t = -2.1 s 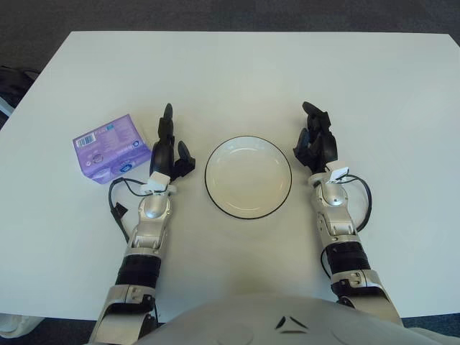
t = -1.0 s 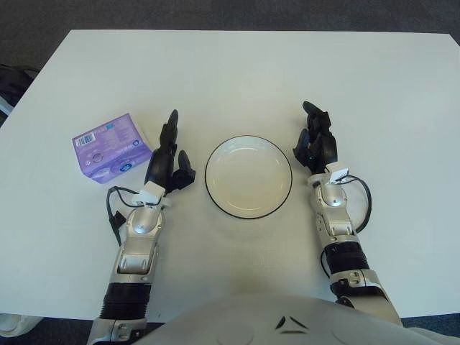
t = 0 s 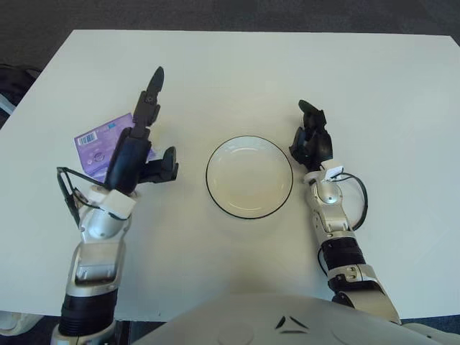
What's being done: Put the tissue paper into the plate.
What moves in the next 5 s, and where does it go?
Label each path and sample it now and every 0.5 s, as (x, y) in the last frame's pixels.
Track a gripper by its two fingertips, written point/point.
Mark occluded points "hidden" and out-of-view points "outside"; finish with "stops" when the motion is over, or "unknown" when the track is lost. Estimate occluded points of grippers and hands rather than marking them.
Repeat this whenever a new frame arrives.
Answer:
left robot hand: (172, 147)/(160, 67) (140, 140)/(129, 55) (108, 133)/(98, 43) (85, 137)/(82, 55) (96, 144)/(102, 75) (109, 151)/(124, 97) (115, 151)/(132, 104) (119, 149)/(133, 102) (122, 146)/(134, 100) (122, 151)/(129, 107) (123, 156)/(126, 114)
right robot hand: (300, 127)/(300, 101) (296, 126)/(295, 100) (292, 125)/(290, 99) (293, 125)/(291, 99) (291, 124)/(289, 97) (292, 123)/(289, 96) (292, 123)/(290, 96) (293, 123)/(291, 95) (294, 122)/(292, 95) stops

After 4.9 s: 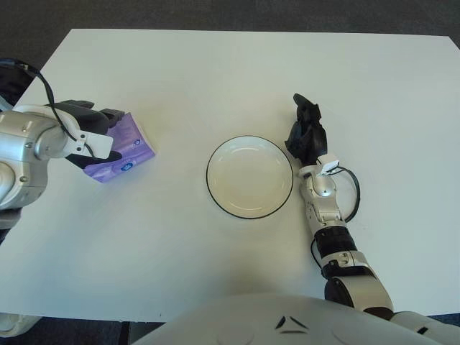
purple tissue pack: (115, 147) (116, 147) (116, 147) (120, 143) (123, 140) stops
left robot hand: (121, 156)/(125, 114) (127, 158)/(131, 116) (126, 162)/(132, 124) (127, 163)/(132, 115) (129, 161)/(132, 108) (134, 155)/(134, 103) (139, 149)/(135, 98) (145, 141)/(136, 93) (145, 141)/(134, 96) (140, 145)/(129, 102) (134, 147)/(127, 110)

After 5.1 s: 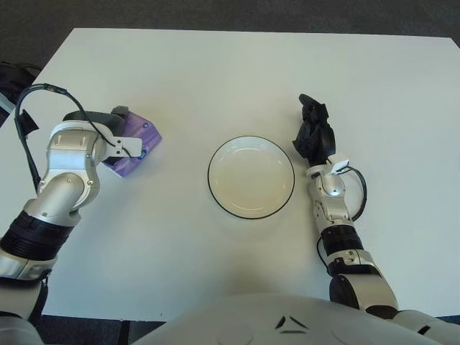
purple tissue pack: (124, 142) (123, 141) (121, 137) (122, 134) (123, 129) (126, 123) (129, 119) (133, 119) (137, 119) (142, 116) (143, 102)
left robot hand: (133, 147)/(126, 111) (130, 149)/(124, 112) (128, 145)/(122, 110) (129, 142)/(125, 108) (139, 135)/(125, 104) (144, 128)/(128, 99) (146, 124)/(131, 96) (147, 124)/(137, 98) (149, 125)/(141, 100) (152, 122)/(144, 97) (151, 108)/(141, 84)
right robot hand: (304, 122)/(300, 95) (305, 122)/(300, 95) (306, 122)/(302, 95) (307, 123)/(303, 96) (309, 123)/(304, 97) (311, 125)/(305, 99) stops

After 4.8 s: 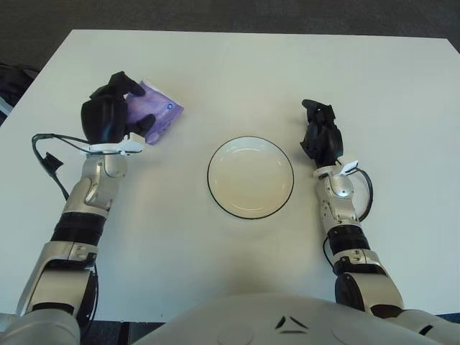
purple tissue pack: (145, 111) (141, 88) (143, 86) (147, 87) (155, 88) (186, 88) (204, 88) (199, 102) (180, 118) (160, 136) (157, 140)
left robot hand: (153, 116)/(144, 93) (147, 95)/(136, 71) (150, 93)/(139, 69) (152, 94)/(143, 71) (159, 95)/(151, 72) (185, 99)/(181, 73) (201, 100)/(199, 74) (208, 101)/(206, 76) (214, 102)/(213, 77) (233, 123)/(235, 98) (238, 133)/(243, 109)

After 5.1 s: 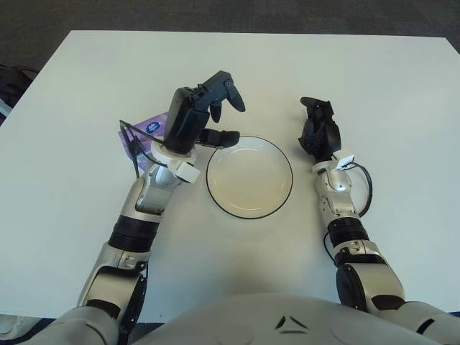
left robot hand: (239, 134)/(244, 111) (221, 128)/(222, 106) (196, 119)/(188, 93) (176, 121)/(158, 87) (168, 129)/(149, 86) (168, 138)/(161, 85) (165, 138)/(165, 83) (162, 133)/(163, 81) (157, 130)/(157, 88) (154, 127)/(152, 94) (152, 125)/(151, 96)

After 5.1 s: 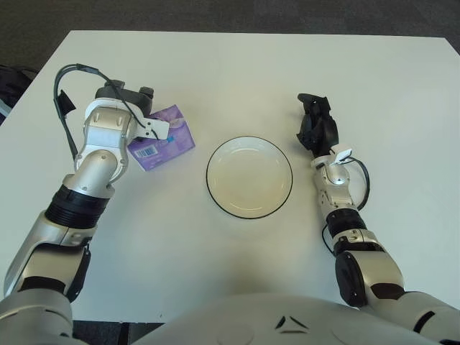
purple tissue pack: (159, 138) (159, 138) (159, 139) (159, 139) (159, 139) (159, 139) (160, 137) (164, 132) (166, 129) stops
left robot hand: (152, 125)/(151, 97) (152, 125)/(152, 97) (159, 127)/(156, 92) (162, 130)/(159, 91) (162, 137)/(163, 97) (158, 146)/(170, 107) (163, 144)/(172, 106) (171, 137)/(171, 98) (177, 134)/(172, 94) (180, 131)/(172, 92) (178, 134)/(175, 100)

